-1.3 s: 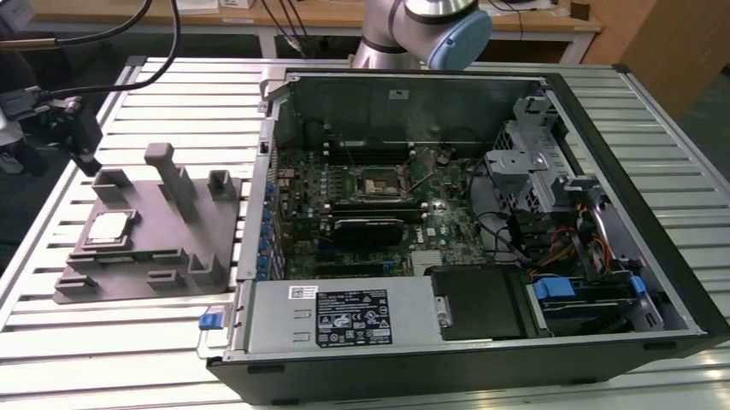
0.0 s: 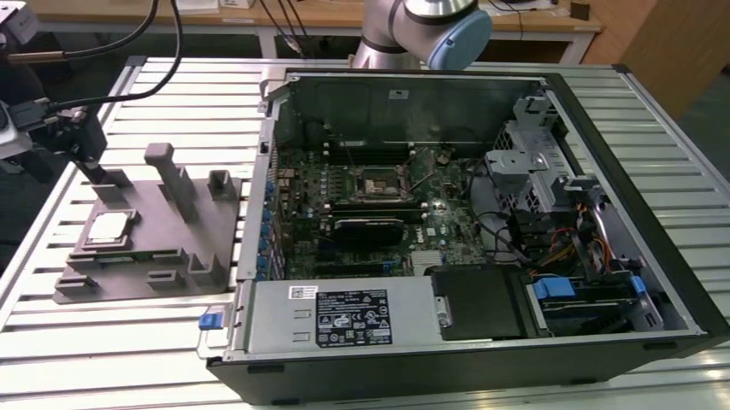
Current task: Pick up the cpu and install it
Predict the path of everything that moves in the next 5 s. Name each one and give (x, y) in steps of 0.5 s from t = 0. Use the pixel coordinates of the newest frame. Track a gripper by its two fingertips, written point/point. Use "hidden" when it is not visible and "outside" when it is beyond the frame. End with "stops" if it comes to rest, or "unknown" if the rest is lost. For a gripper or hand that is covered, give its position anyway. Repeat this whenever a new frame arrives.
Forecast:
gripper: (107, 202)/(63, 204) (109, 205)/(65, 206) (110, 207)/(67, 208) (112, 209)/(69, 210) (113, 210)/(70, 212) (114, 211)/(71, 213) (116, 213)/(73, 215) (116, 217)/(73, 219) (118, 220)/(75, 223) (120, 223)/(77, 227) (122, 227)/(80, 231)

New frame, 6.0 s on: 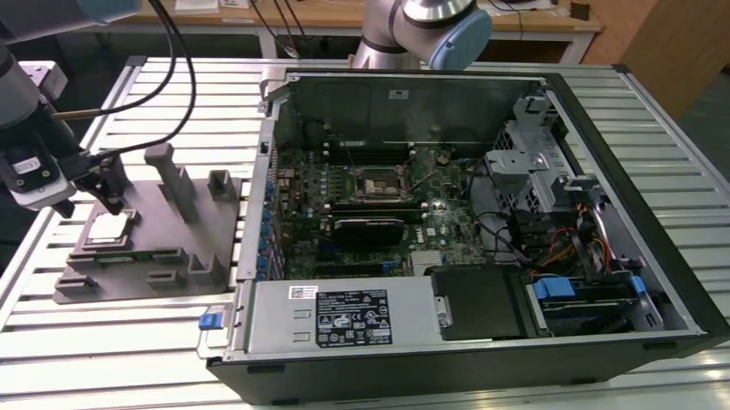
gripper: (125, 231)/(84, 234) (126, 232)/(85, 235) (127, 233)/(86, 236) (129, 235)/(88, 238) (131, 237)/(90, 240) (131, 238)/(91, 241) (133, 239)/(92, 243) (134, 241)/(95, 244) stops

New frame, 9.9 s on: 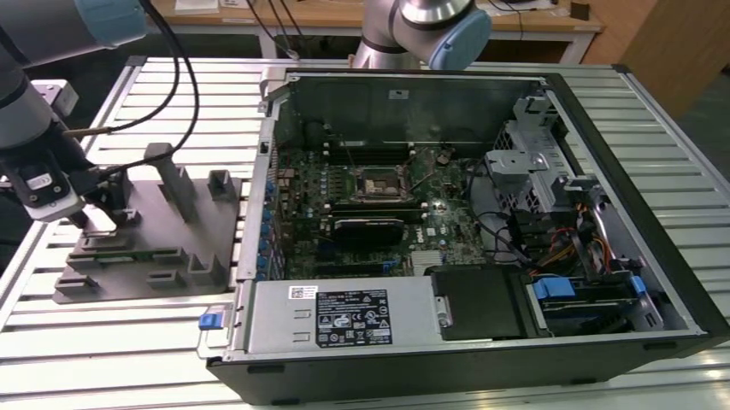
square silver CPU chip: (102, 221) (100, 219) (99, 218) (98, 216) (97, 215) (95, 214) (94, 212) (93, 211) (92, 209) stops
gripper: (129, 241)/(97, 243) (127, 238)/(95, 241) (126, 238)/(94, 241) (125, 237)/(93, 239) (124, 236)/(92, 238) (124, 235)/(91, 238) (123, 234)/(90, 237) (122, 233)/(89, 235) stops

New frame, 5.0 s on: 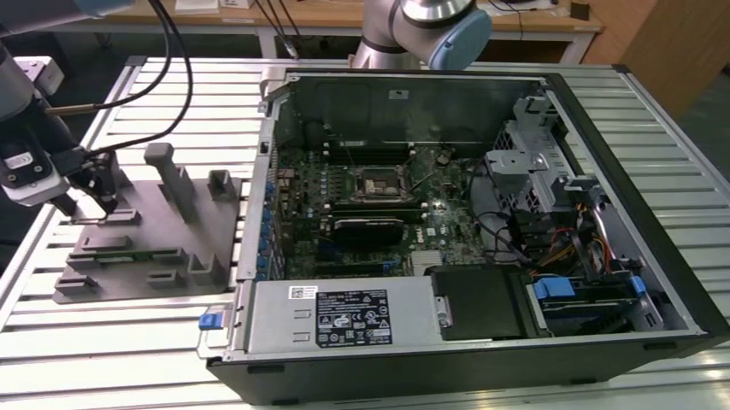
square silver CPU chip: (89, 206) (88, 205) (87, 203) (86, 202) (85, 201) (83, 199) (82, 198) (80, 196) stops
gripper: (119, 230)/(86, 232) (118, 228)/(84, 231) (116, 227)/(83, 229) (115, 225)/(81, 228) (114, 224)/(80, 227) (113, 223)/(79, 225) (112, 222)/(78, 224) (111, 221)/(77, 223) stops

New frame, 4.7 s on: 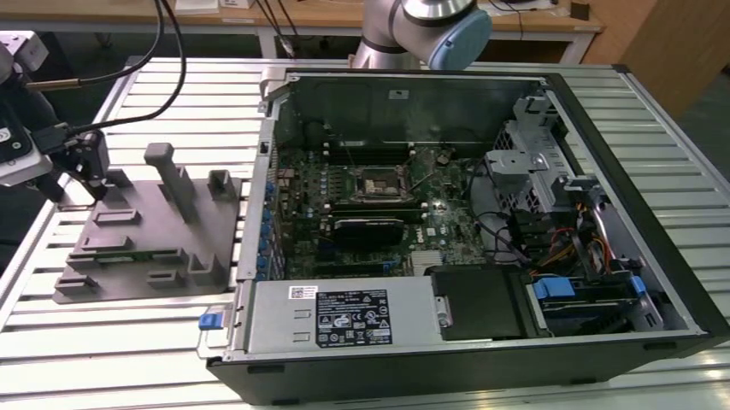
square silver CPU chip: (78, 194) (76, 192) (75, 191) (74, 189) (72, 187) (71, 186) (68, 183) (65, 179) (62, 176) (59, 173) (55, 168)
gripper: (108, 218)/(74, 220) (107, 216)/(72, 219) (106, 215)/(71, 217) (105, 213)/(69, 216) (104, 212)/(68, 215) (103, 211)/(67, 213) (102, 210)/(66, 212) (101, 208)/(64, 211) (97, 204)/(60, 207) (93, 199)/(55, 202) (89, 195)/(51, 197)

